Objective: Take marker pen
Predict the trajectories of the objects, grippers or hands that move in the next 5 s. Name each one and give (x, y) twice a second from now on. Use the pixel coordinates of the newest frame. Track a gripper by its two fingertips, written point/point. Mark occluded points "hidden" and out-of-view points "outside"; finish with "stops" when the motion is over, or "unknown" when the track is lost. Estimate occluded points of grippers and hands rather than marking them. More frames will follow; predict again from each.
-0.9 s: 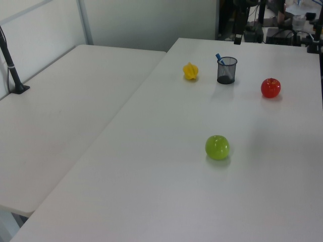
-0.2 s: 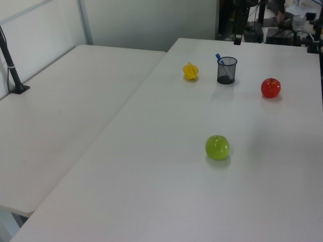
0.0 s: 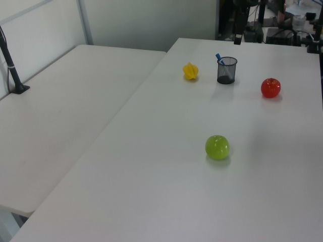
blue and white marker pen: (224, 68) (224, 68) (224, 68) (224, 68) (224, 68) (224, 68) (224, 68) (224, 68) (224, 68) (224, 67) (225, 52)
gripper: (239, 35)/(236, 44) (240, 33)/(237, 41) (239, 25)/(234, 34) (236, 11)/(228, 19) (231, 17)/(222, 24) (222, 29)/(215, 36) (217, 42)/(211, 47) (217, 49)/(211, 55) (220, 52)/(215, 58) (218, 56)/(216, 58) (218, 43)/(216, 44)

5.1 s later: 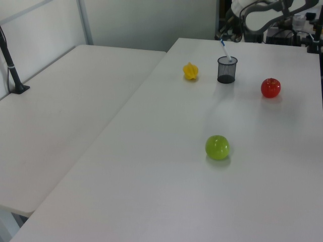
blue and white marker pen: (225, 48) (223, 28) (207, 48) (212, 77) (221, 108) (217, 122) (207, 129) (200, 134) stops
gripper: (218, 37)/(216, 39) (219, 13)/(217, 14) (199, 28)/(197, 29) (200, 65)/(198, 66) (207, 99)/(206, 101) (202, 112)/(200, 114) (192, 120)/(191, 122) (185, 121)/(182, 125) (186, 112)/(179, 123) (196, 90)/(190, 101) (237, 46)/(230, 57)

